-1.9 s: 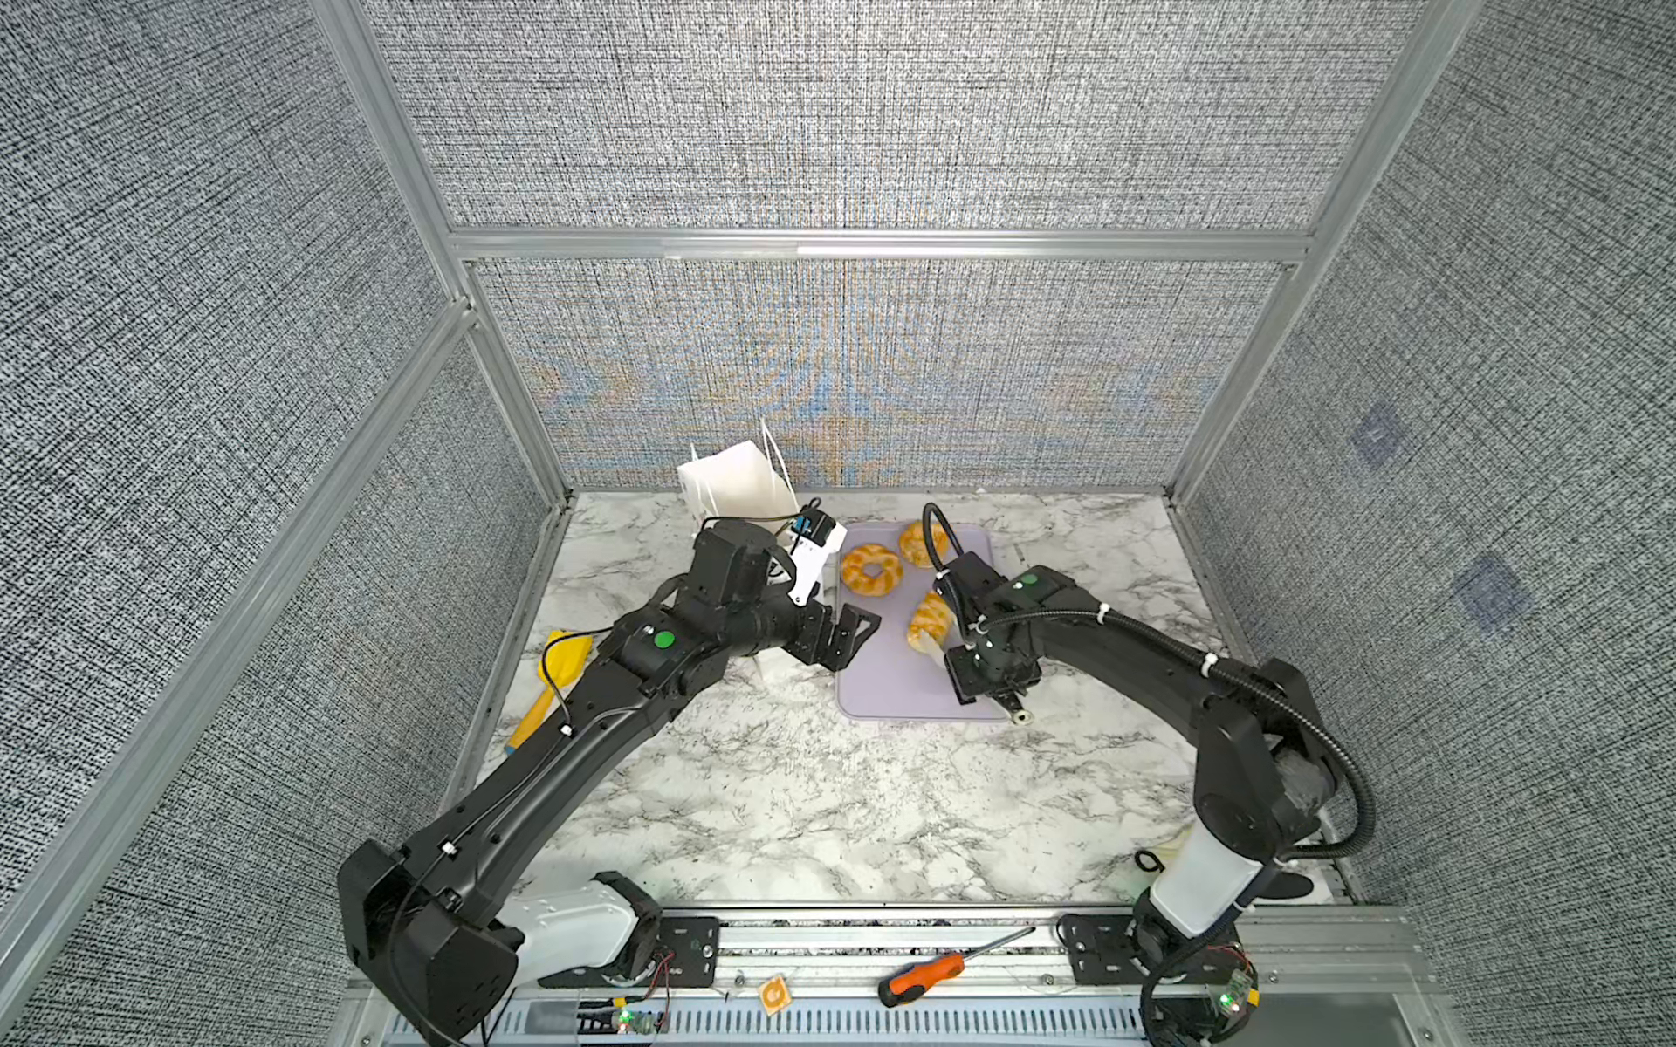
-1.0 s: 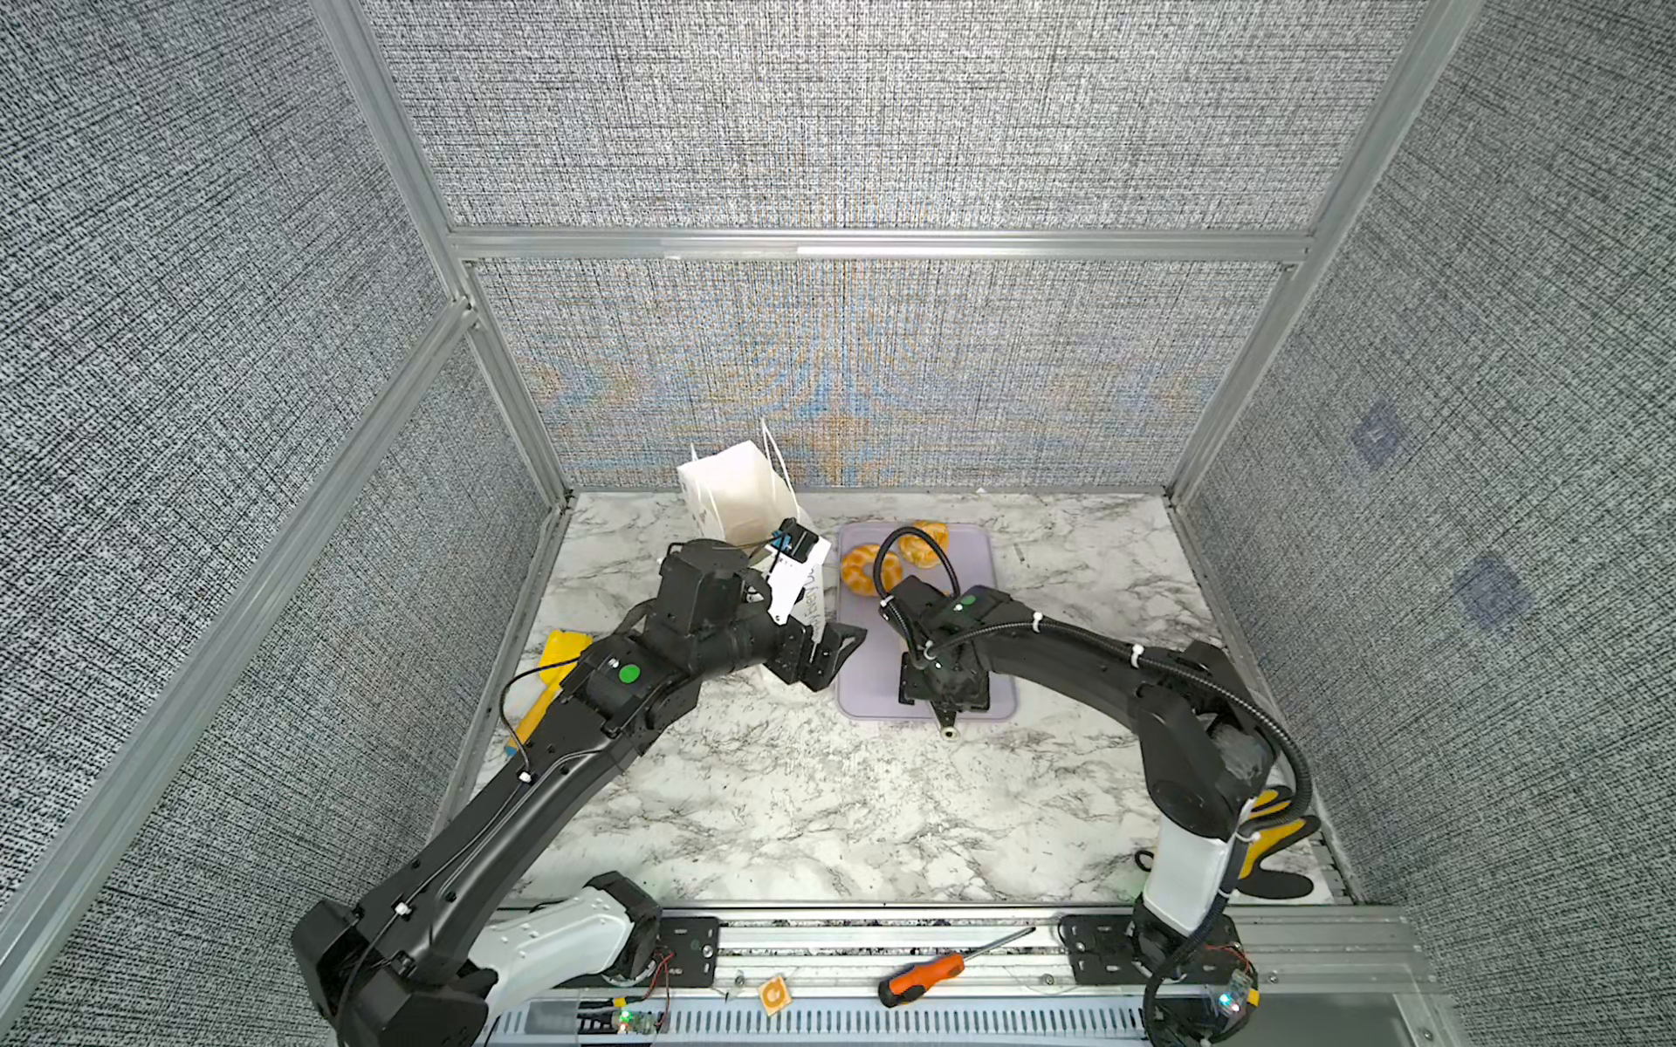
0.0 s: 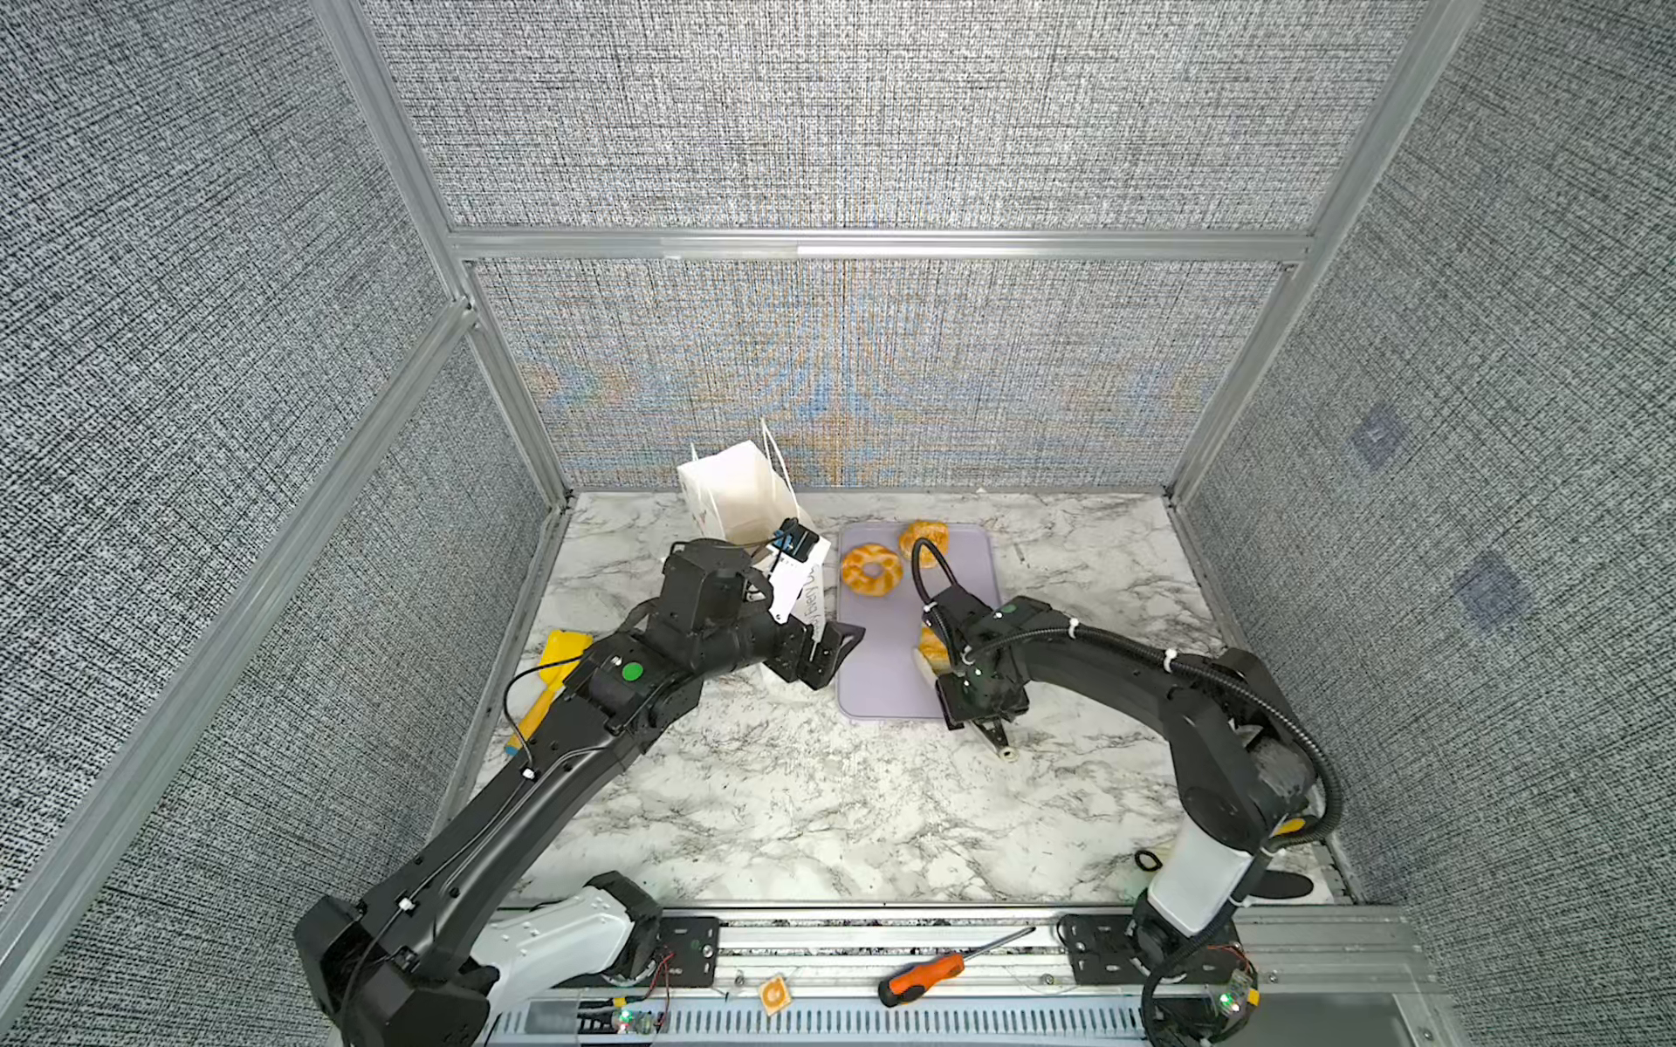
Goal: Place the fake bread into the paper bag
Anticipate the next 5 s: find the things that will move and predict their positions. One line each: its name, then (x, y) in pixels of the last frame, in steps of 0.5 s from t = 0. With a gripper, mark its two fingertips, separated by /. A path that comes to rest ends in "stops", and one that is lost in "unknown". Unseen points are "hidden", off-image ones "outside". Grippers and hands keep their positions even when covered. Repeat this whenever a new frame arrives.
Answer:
oblong striped bread: (935, 641) (937, 635) hidden hidden hidden (922, 556) (860, 497) (802, 479) (746, 487) hidden hidden
white-tipped tongs: (969, 699) (962, 679) (957, 671) (964, 676) (969, 657) (956, 624) (904, 577) (856, 559) (812, 560) stops
left gripper: (864, 631)/(838, 626) (864, 631)/(838, 626) (862, 631)/(836, 626) (862, 631)/(835, 626) (857, 617)/(829, 614) (839, 590)/(810, 590) (793, 554)/(763, 556) (766, 541)/(735, 544) (752, 544)/(720, 547) stops
right gripper: (940, 681)/(972, 673) (931, 665)/(967, 657) (926, 656)/(964, 648) (935, 659)/(968, 651) (941, 640)/(972, 631) (927, 606)/(958, 595) (875, 562)/(906, 546) (827, 545)/(857, 527) (783, 547)/(809, 529) (785, 552)/(814, 527) (786, 555)/(823, 524)

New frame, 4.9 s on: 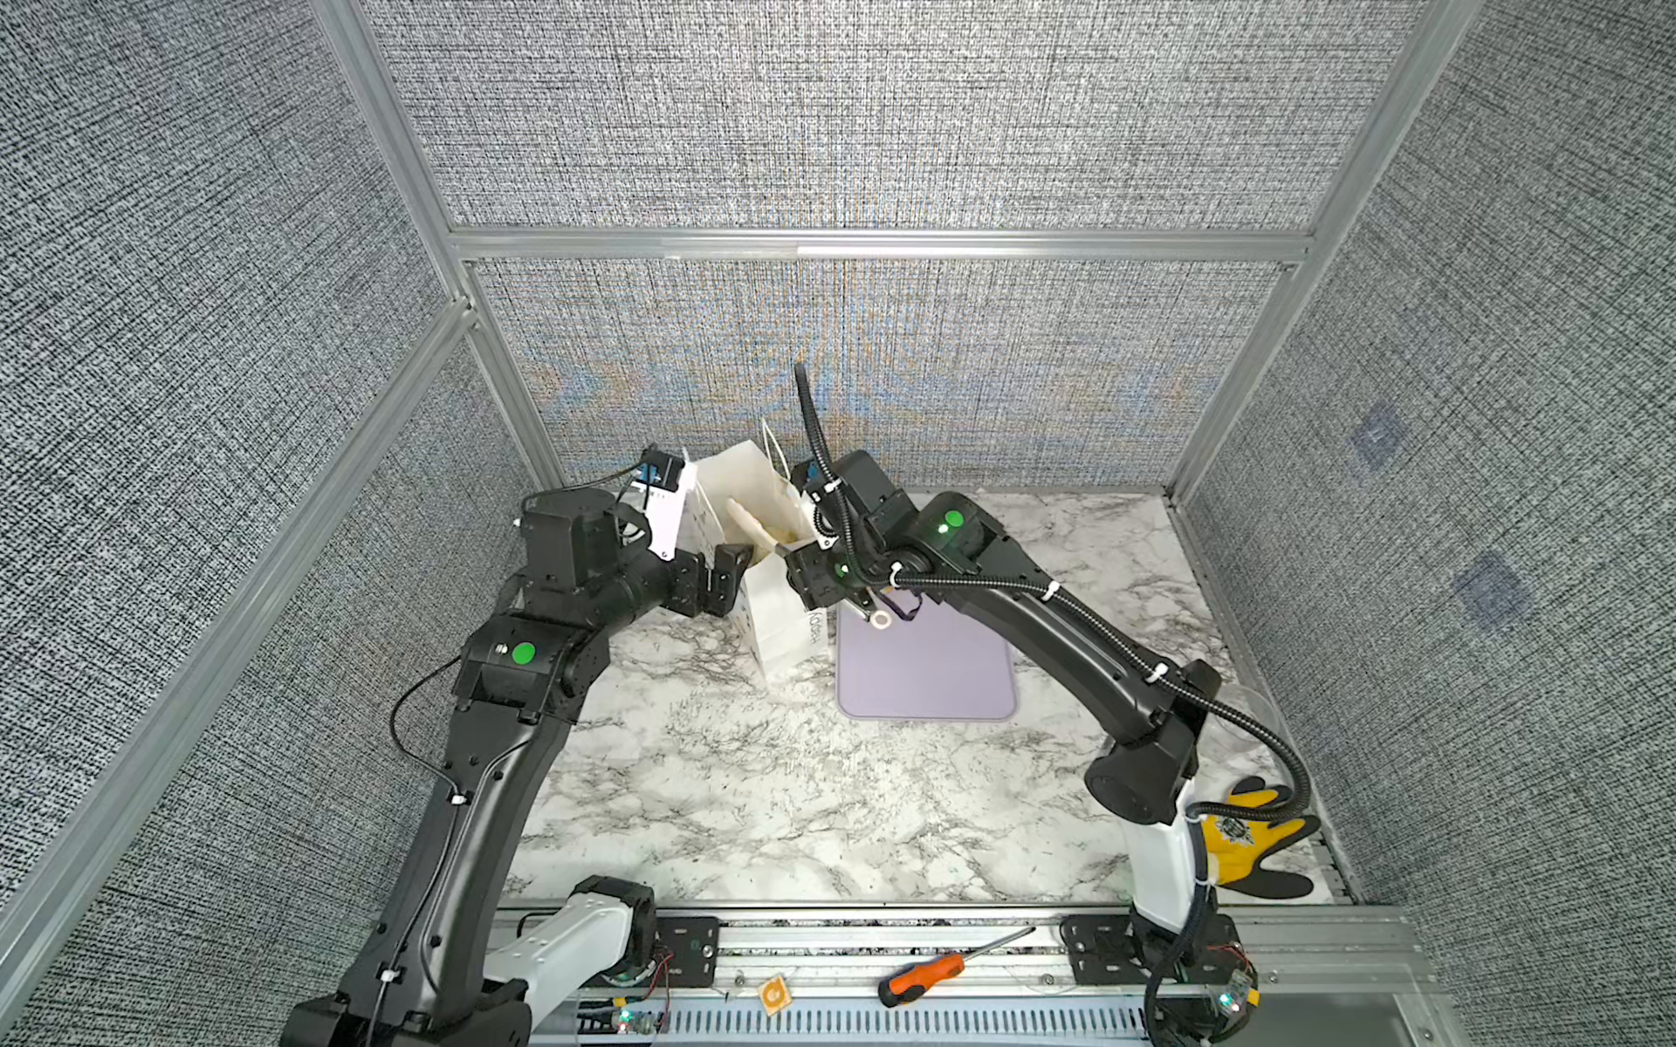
white-tipped tongs: (809, 555) (828, 553) (864, 551) (923, 551) (971, 567) (985, 575) (978, 565) (972, 555) (973, 572) (974, 590) (968, 597)
left gripper: (752, 547)/(720, 547) (755, 547)/(724, 547) (791, 547)/(760, 545) (843, 538)/(813, 535) (882, 530)/(855, 526) (909, 525)/(883, 519) (922, 517)/(897, 508) (935, 508)/(911, 497) (931, 517)/(907, 505) (926, 525)/(903, 513) (921, 529)/(897, 517)
right gripper: (783, 555)/(820, 523) (798, 555)/(835, 525) (832, 553)/(870, 526) (895, 551)/(936, 529) (947, 563)/(985, 546) (962, 570)/(997, 554) (958, 563)/(990, 545) (953, 555)/(982, 537) (956, 571)/(982, 552) (960, 588)/(982, 567) (952, 593)/(974, 573)

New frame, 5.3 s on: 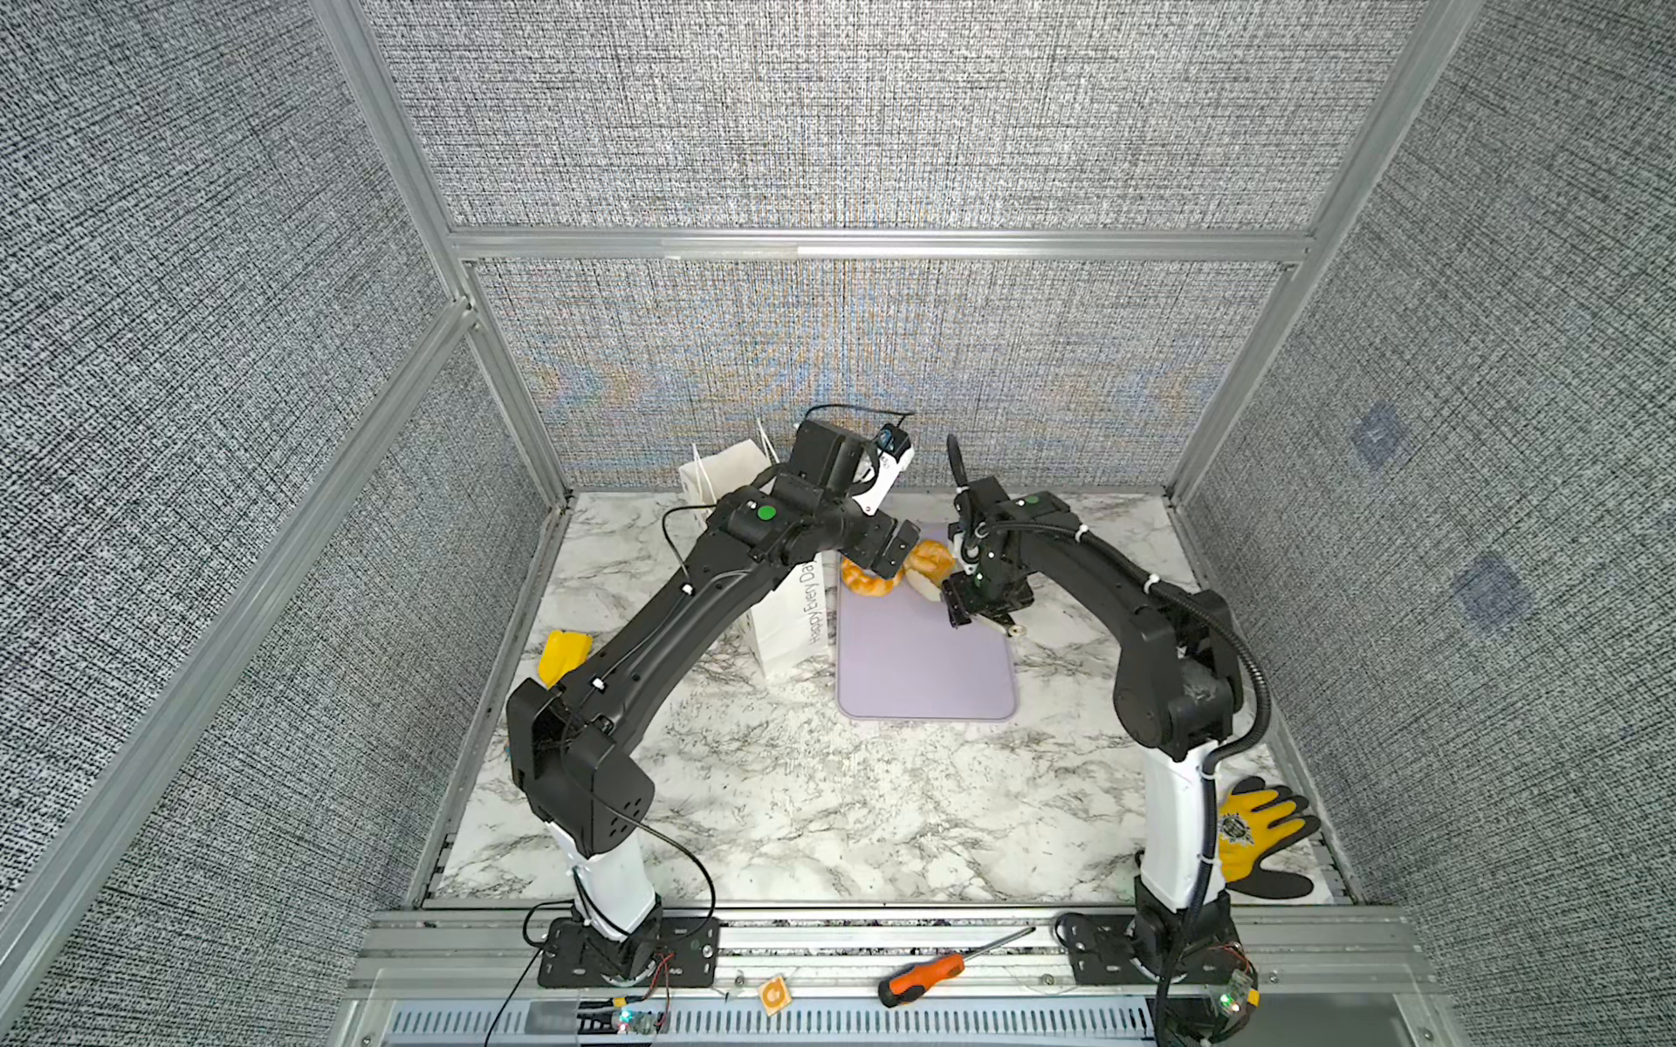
round knotted bread: (927, 563) (927, 563) (924, 560) (924, 555) (943, 581) (942, 581) (938, 571) (921, 538) (898, 490) (843, 475) (769, 480)
white-tipped tongs: (961, 597) (961, 594) (959, 589) (961, 592) (977, 615) (978, 616) (973, 611) (963, 593) (946, 562) (903, 552) (847, 557)
left gripper: (917, 529)/(893, 518) (917, 529)/(893, 518) (917, 526)/(893, 516) (917, 529)/(893, 518) (914, 526)/(890, 516) (903, 530)/(878, 522) (887, 533)/(861, 527) (869, 532)/(841, 529) (847, 523)/(817, 524) (819, 517)/(787, 522) (787, 514)/(753, 523)
right gripper: (943, 592)/(966, 573) (943, 586)/(964, 568) (938, 584)/(961, 565) (940, 581)/(964, 565) (956, 607)/(979, 592) (961, 608)/(984, 592) (957, 605)/(981, 586) (945, 586)/(971, 566) (927, 556)/(955, 538) (882, 548)/(910, 528) (819, 554)/(846, 531)

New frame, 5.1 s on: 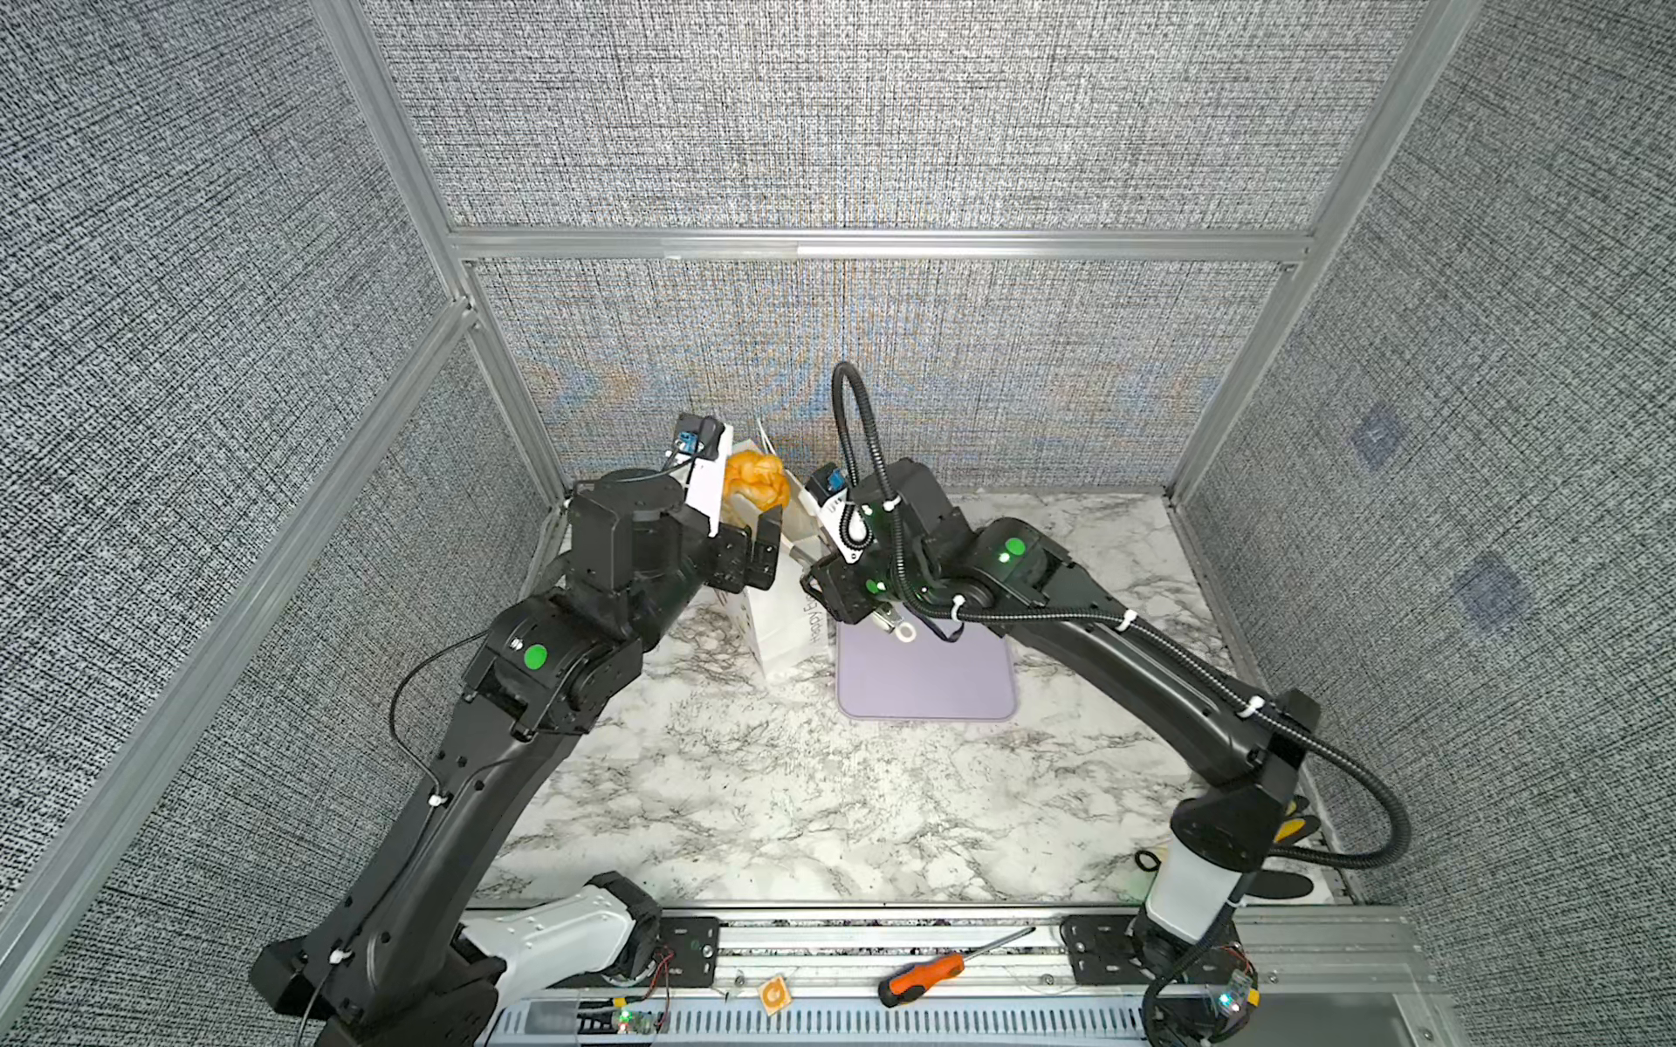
round knotted bread: (754, 482) (762, 484) (759, 492) (759, 537) (763, 539) (765, 539) hidden hidden hidden hidden hidden
twisted ring bread: hidden hidden hidden hidden hidden (870, 568) (870, 568) (870, 568) (870, 568) (872, 568) (892, 598)
white-tipped tongs: (835, 558) (835, 555) (830, 555) (828, 547) (865, 546) (917, 547) (955, 564) (941, 573) (923, 580) (920, 590) (944, 623)
left gripper: (780, 513)/(746, 523) (772, 521)/(741, 534) (788, 537)/(757, 544) (791, 539)/(759, 547) (799, 541)/(767, 548) (809, 544)/(778, 550) (822, 552)/(790, 553) (834, 577)/(804, 574) (842, 597)/(813, 591) stops
right gripper: (807, 555)/(833, 531) (809, 550)/(835, 529) (804, 552)/(830, 529) (801, 550)/(835, 523) (840, 547)/(877, 522) (893, 544)/(930, 523) (932, 562)/(970, 543) (920, 567)/(955, 551) (904, 569)/(934, 556) (899, 577)/(926, 564) (921, 607)/(944, 594)

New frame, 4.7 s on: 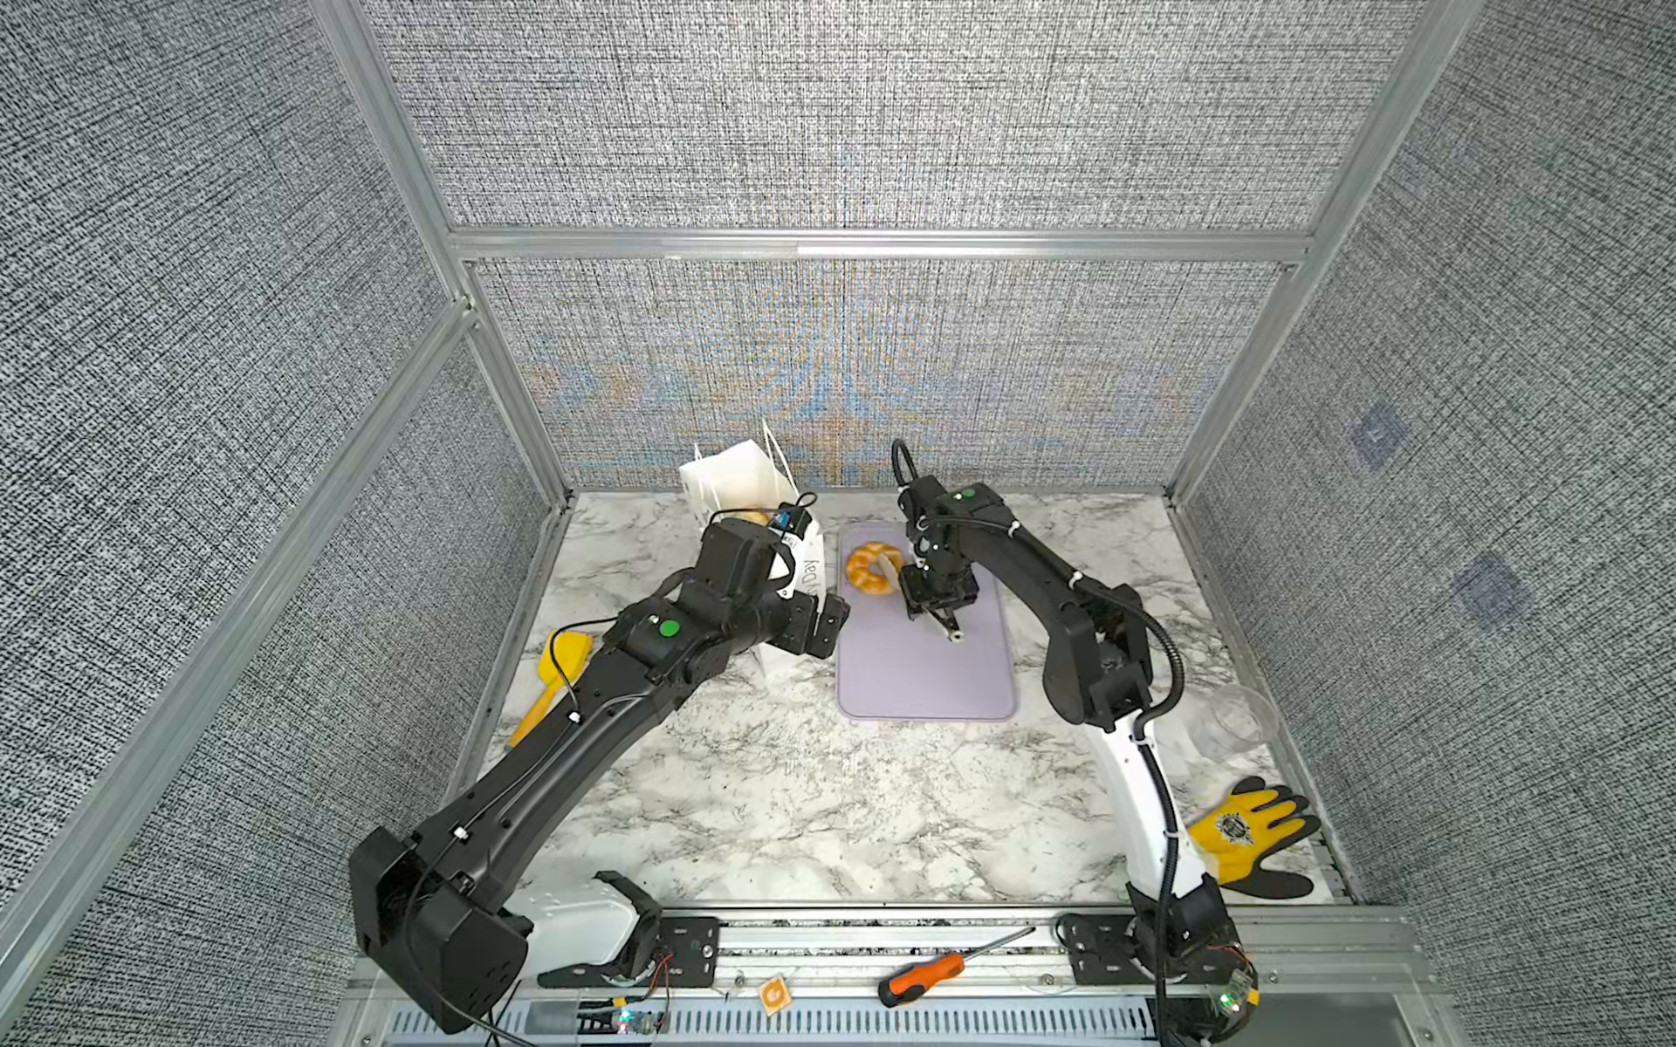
twisted ring bread: (875, 568) (901, 613) (910, 631) (909, 631) (910, 628) (918, 624) (918, 612) (913, 588) (894, 539) (870, 488) (811, 472)
white-tipped tongs: (922, 594) (955, 637) (967, 646) (966, 637) (966, 633) (969, 631) (973, 622) (970, 604) (961, 565) (949, 531) (898, 522)
left gripper: (846, 605)/(817, 597) (852, 599)/(823, 591) (855, 597)/(826, 589) (856, 597)/(828, 589) (858, 598)/(829, 589) (857, 598)/(829, 589) (851, 595)/(822, 587) (839, 583)/(810, 577) (830, 557)/(799, 554) (789, 530)/(759, 529) (745, 517)/(715, 518)
right gripper: (901, 578)/(927, 565) (931, 621)/(953, 608) (941, 631)/(962, 618) (940, 626)/(961, 612) (938, 622)/(959, 609) (939, 619)/(960, 606) (942, 609)/(965, 596) (945, 591)/(968, 578) (941, 554)/(963, 541) (931, 523)/(953, 508) (877, 516)/(900, 499)

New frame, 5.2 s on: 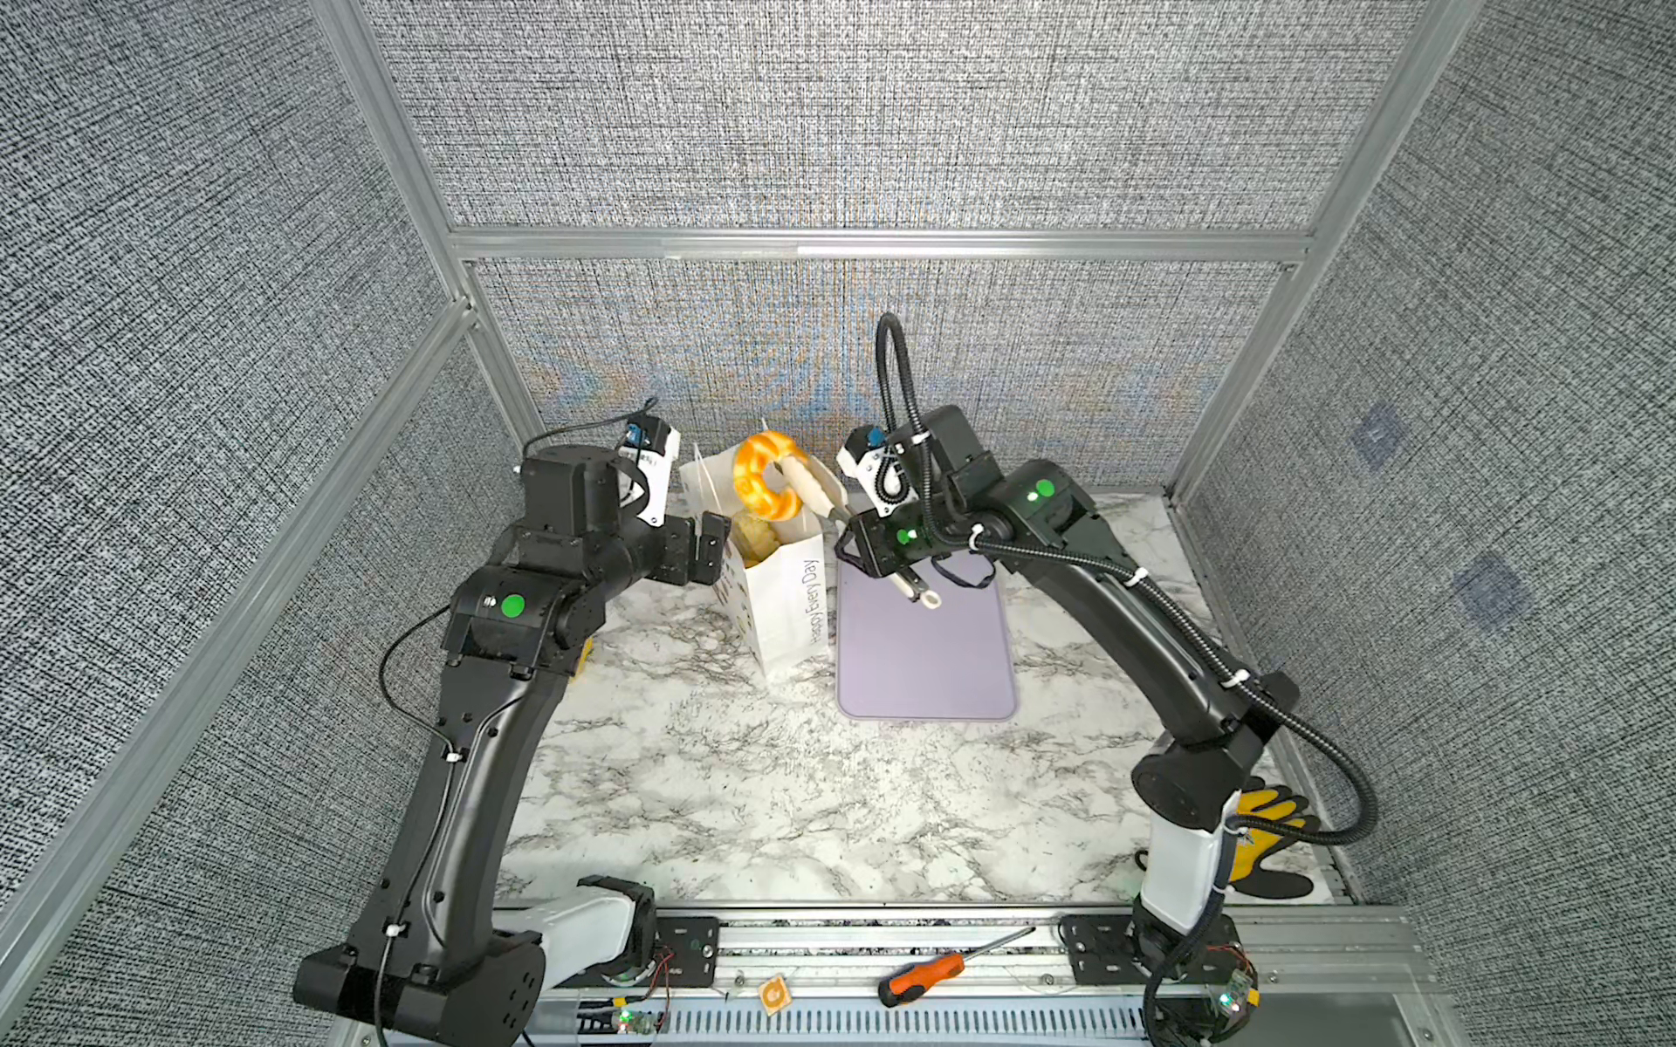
twisted ring bread: (770, 476) (757, 492) (766, 503) (763, 513) (769, 515) (769, 516) (765, 516) (765, 520) (771, 523) (764, 517) (762, 547)
white-tipped tongs: (859, 526) (841, 538) (842, 547) (837, 558) (845, 558) (850, 555) (846, 555) (842, 559) stops
right gripper: (835, 521)/(859, 503) (820, 533)/(844, 515) (821, 542)/(844, 522) (816, 555)/(839, 528) (821, 555)/(845, 526) (827, 552)/(850, 524) (823, 552)/(846, 526) (820, 559)/(844, 532) stops

